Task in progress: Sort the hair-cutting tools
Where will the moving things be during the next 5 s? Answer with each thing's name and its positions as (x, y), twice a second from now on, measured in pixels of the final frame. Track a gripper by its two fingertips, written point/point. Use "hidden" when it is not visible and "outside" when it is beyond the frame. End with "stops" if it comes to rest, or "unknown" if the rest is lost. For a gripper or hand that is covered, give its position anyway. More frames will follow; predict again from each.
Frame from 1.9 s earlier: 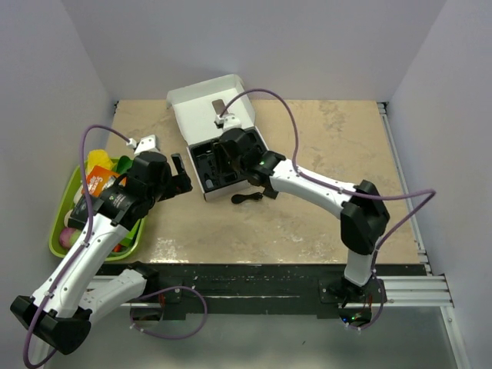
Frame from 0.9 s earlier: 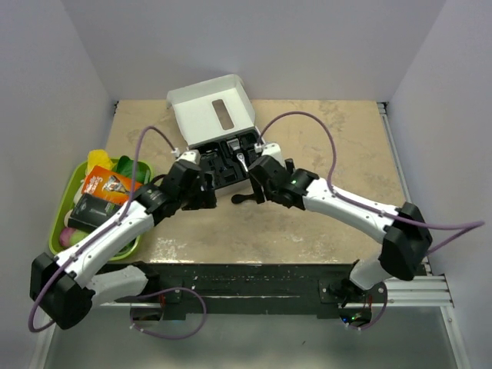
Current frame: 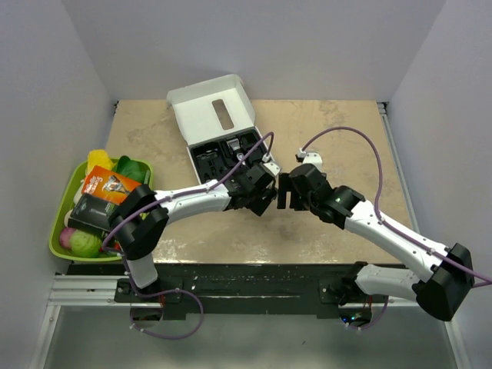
bundled black cable: hidden hidden (249, 201) (244, 190) (207, 153) (190, 129) hidden hidden hidden (204, 158) (204, 158)
robot's left gripper: (239, 190)/(259, 204) (246, 188)/(262, 203) (251, 196)/(253, 198) (248, 190)/(248, 190) (229, 165)/(229, 165) (214, 144)/(214, 144) (215, 149)/(215, 149) (208, 154)/(208, 154) (204, 150)/(210, 154) (190, 131)/(215, 141) (175, 162)/(201, 168)
robot's right gripper: (279, 198)/(304, 198) (278, 201)/(302, 200) (275, 199)/(299, 199) (278, 197)/(302, 197) (275, 199)/(300, 199) (269, 201)/(293, 200) (265, 202)/(288, 200) (262, 204)/(285, 202) (261, 204)/(285, 202) (260, 190)/(285, 188) (267, 191)/(292, 189)

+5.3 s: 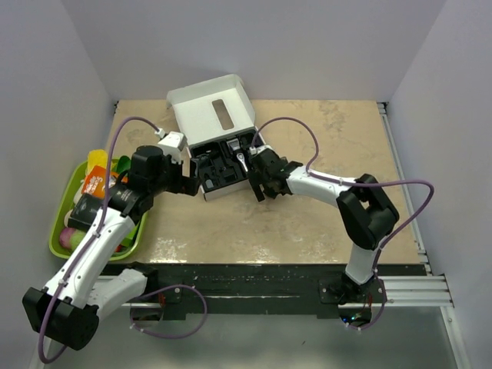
black comb guard: hidden (271, 191) (271, 191) (272, 194) (270, 203) (270, 204) (270, 204) (268, 203) hidden hidden (265, 194)
robot's right gripper: (263, 194)/(285, 184) (261, 193)/(276, 179) (263, 193)/(272, 186) (265, 195)/(272, 189) (265, 196)/(269, 193) (267, 193)/(277, 186) (285, 212)/(289, 211) (275, 212)/(275, 212) (261, 204)/(261, 204) (256, 201)/(256, 201) (264, 184)/(275, 177)

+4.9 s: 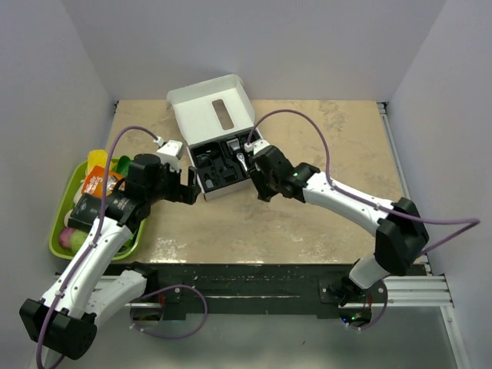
robot's right gripper: (261, 190)/(272, 184) (270, 160)/(282, 153) (261, 199)/(275, 179) (265, 212)/(275, 192) (262, 203)/(270, 184) (261, 203)/(267, 191) (264, 201)/(269, 190) (252, 156)/(259, 145) (252, 151)/(259, 141) (255, 150)/(260, 138) (254, 152)/(255, 137)

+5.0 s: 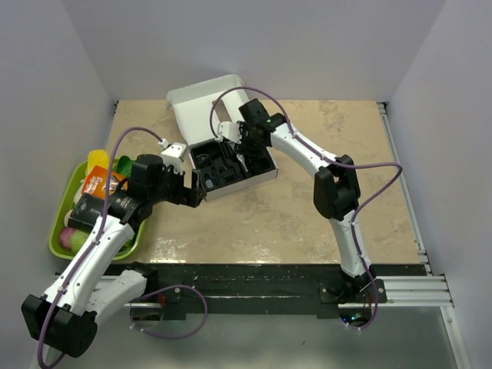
white box with black tray: (223, 138) (223, 138) (223, 138) (223, 138) (223, 138) (223, 138) (222, 139) (223, 140) (223, 140) (226, 142) (231, 153)
bundled black cable: (204, 158) (204, 158) (204, 158) (204, 158) (204, 158) (204, 158) (204, 158) (204, 159) (204, 159) (206, 162) (209, 173)
black comb guard: hidden hidden (248, 141) (248, 141) (248, 141) (248, 141) (248, 141) (249, 142) (249, 142) (252, 146) (257, 160)
black and silver hair clipper: (240, 157) (240, 157) (240, 157) (240, 157) (240, 157) (240, 157) (239, 158) (240, 159) (240, 159) (242, 163) (244, 177)
robot's left gripper: (180, 186)/(205, 193) (181, 186)/(206, 192) (182, 184)/(206, 191) (173, 176)/(200, 176) (168, 189)/(191, 183) (178, 187)/(190, 183) (184, 186)/(193, 184) (185, 193)/(195, 192) (184, 189)/(193, 188) (192, 190)/(198, 189) (195, 201)/(200, 201)
robot's right gripper: (254, 151)/(255, 137) (257, 157)/(257, 143) (247, 139)/(252, 126) (272, 147)/(272, 147) (280, 145)/(280, 145) (278, 155)/(278, 155) (277, 176)/(277, 176) (282, 176)/(282, 176) (276, 167)/(276, 167) (273, 173)/(273, 173) (280, 189)/(280, 189)

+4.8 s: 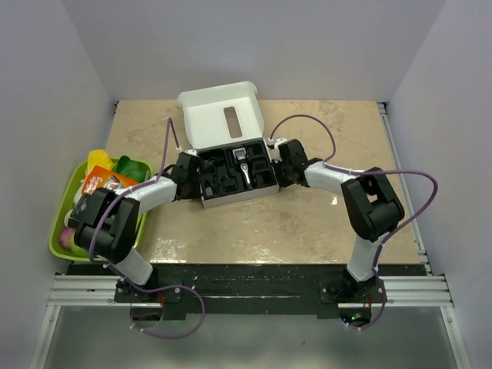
white box with black tray: (229, 145) (232, 162) (236, 170) stops
bundled black cable: (208, 165) (209, 182) (212, 191) stops
black comb guard: (255, 151) (258, 171) (262, 180) (263, 181) (263, 181) (263, 181) hidden hidden hidden hidden hidden
black and silver hair clipper: (244, 168) (245, 188) (249, 198) stops
robot's left gripper: (194, 195)/(199, 195) (192, 213)/(197, 214) (188, 211)/(200, 212) (194, 194)/(215, 196) (200, 185)/(223, 191) (200, 184)/(223, 191) (190, 192)/(214, 197) (188, 194)/(212, 200) stops
robot's right gripper: (277, 183)/(277, 183) (280, 205)/(280, 205) (280, 203)/(280, 203) (259, 180)/(264, 178) (252, 148)/(278, 132) (245, 175)/(265, 169) (256, 192)/(272, 190) (259, 193)/(276, 191) (260, 190)/(276, 189) (261, 194)/(273, 193) (263, 194)/(275, 192)

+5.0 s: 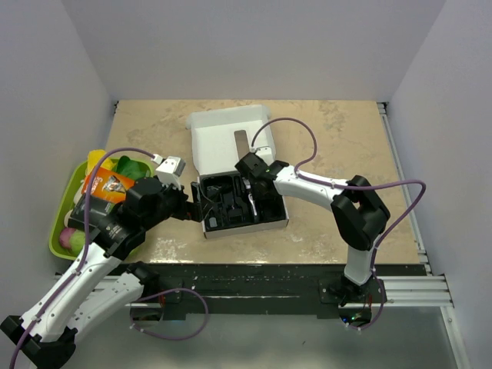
robot's right gripper: (263, 193)/(275, 191) (267, 185)/(277, 178) (262, 185)/(268, 173) (264, 197)/(265, 184) (266, 200)/(266, 188) (265, 198)/(265, 186) (266, 200)/(266, 185) (261, 192)/(262, 178) (260, 200)/(260, 200) (263, 202)/(263, 202) (264, 200)/(264, 200)

